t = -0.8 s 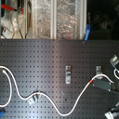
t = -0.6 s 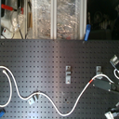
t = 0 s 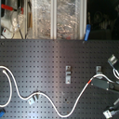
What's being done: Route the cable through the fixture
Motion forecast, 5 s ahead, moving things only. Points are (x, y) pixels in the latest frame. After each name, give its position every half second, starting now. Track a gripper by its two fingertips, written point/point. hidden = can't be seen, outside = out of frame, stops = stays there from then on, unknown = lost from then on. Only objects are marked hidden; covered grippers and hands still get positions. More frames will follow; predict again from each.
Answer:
white cable with red band: (46, 91) (45, 91) (44, 90) (43, 89) (42, 89) (41, 89) stops
black robot gripper: (91, 81)/(92, 82) (90, 83)/(91, 84) (85, 82)/(86, 83) (80, 78)/(81, 80) (77, 78)/(78, 79) (73, 79)/(74, 80) (70, 78)/(71, 80) (65, 78)/(67, 80) (62, 79)/(64, 80) (64, 84)/(66, 84) (66, 86)/(68, 87)

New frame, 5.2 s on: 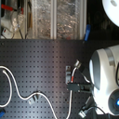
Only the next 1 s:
black robot gripper: (67, 86)/(69, 87) (66, 84)/(67, 85) (63, 82)/(65, 83)

